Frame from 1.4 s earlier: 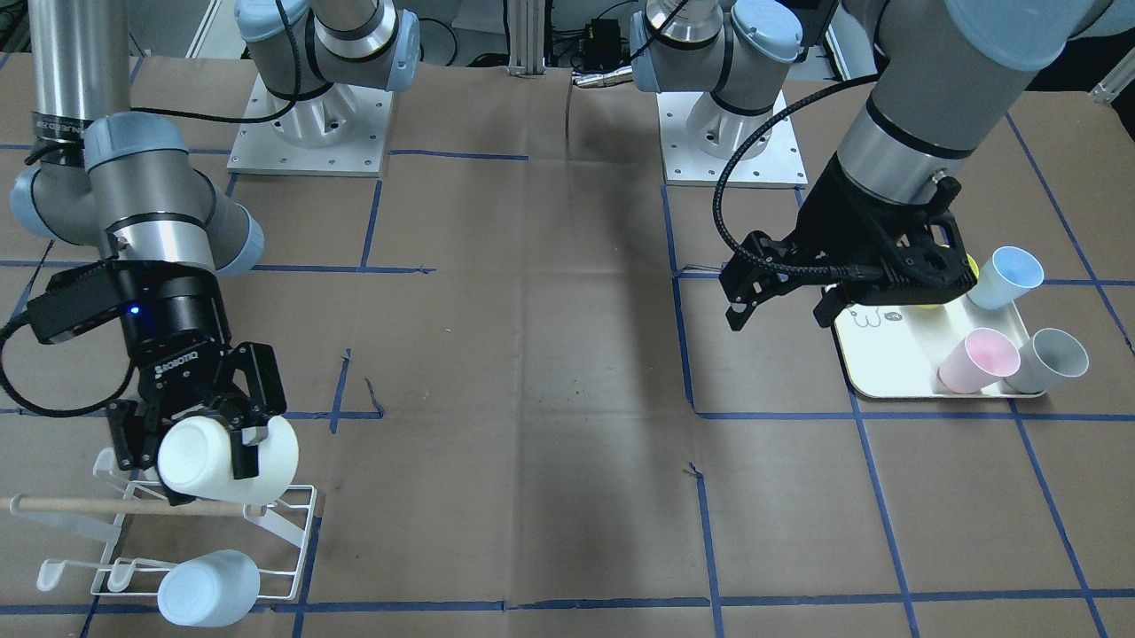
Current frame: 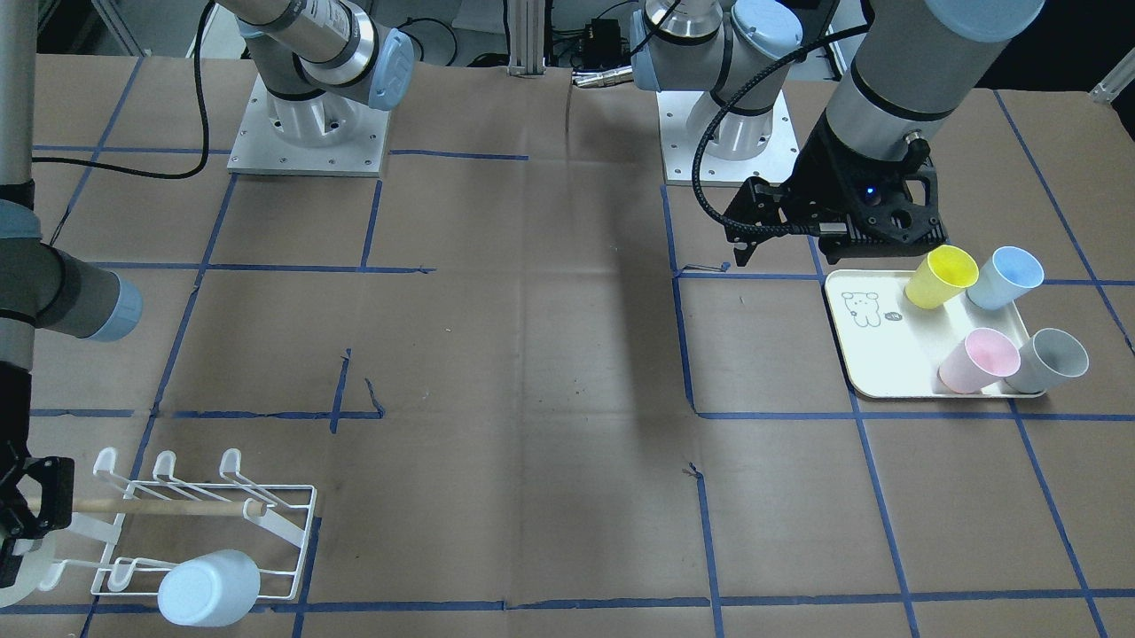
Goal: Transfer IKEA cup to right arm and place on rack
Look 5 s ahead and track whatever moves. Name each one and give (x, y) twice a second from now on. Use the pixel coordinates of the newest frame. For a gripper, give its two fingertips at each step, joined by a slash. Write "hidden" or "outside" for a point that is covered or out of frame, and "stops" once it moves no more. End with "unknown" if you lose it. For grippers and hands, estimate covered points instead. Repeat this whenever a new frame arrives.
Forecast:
white cup: (0, 564) (1, 582) (19, 590) (36, 591) (42, 588) (63, 584) (84, 580) stops
robot's right gripper: (5, 594)/outside outside (32, 627)/outside (53, 627)/outside (57, 624)/outside (66, 615)/outside (57, 607)/outside (20, 577)/outside (55, 468)/outside (184, 353)/(93, 361) (275, 262)/(192, 267)

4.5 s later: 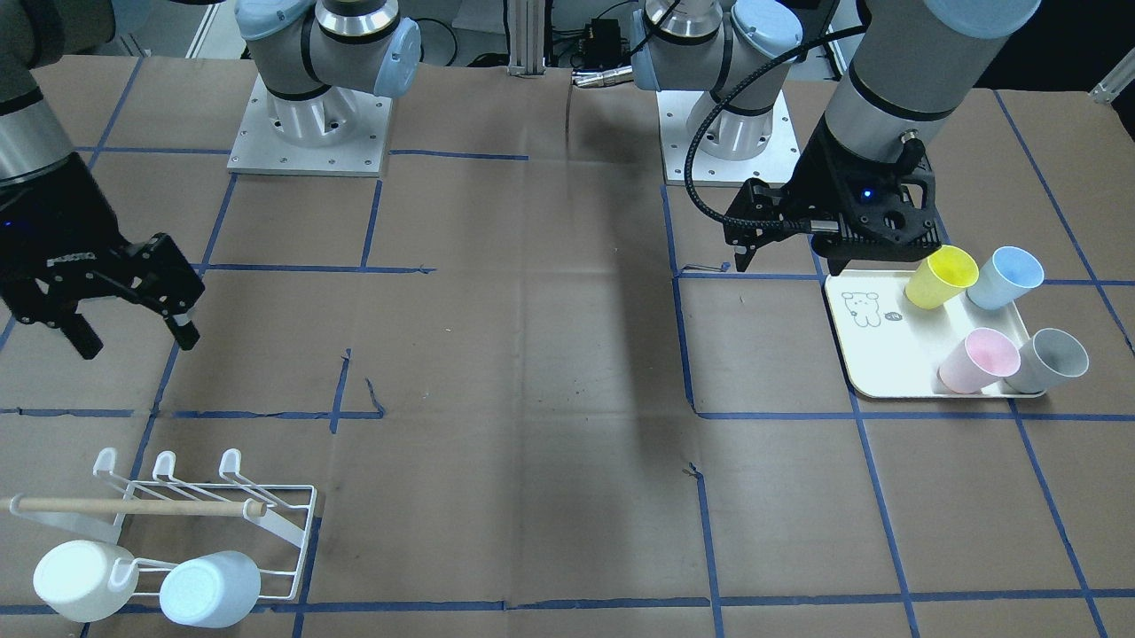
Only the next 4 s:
robot's right gripper: (193, 345)/(104, 354) (279, 257)/(195, 261) (324, 187)/(241, 187) (348, 171)/(267, 165) (352, 170)/(270, 165) (345, 180)/(261, 175) stops

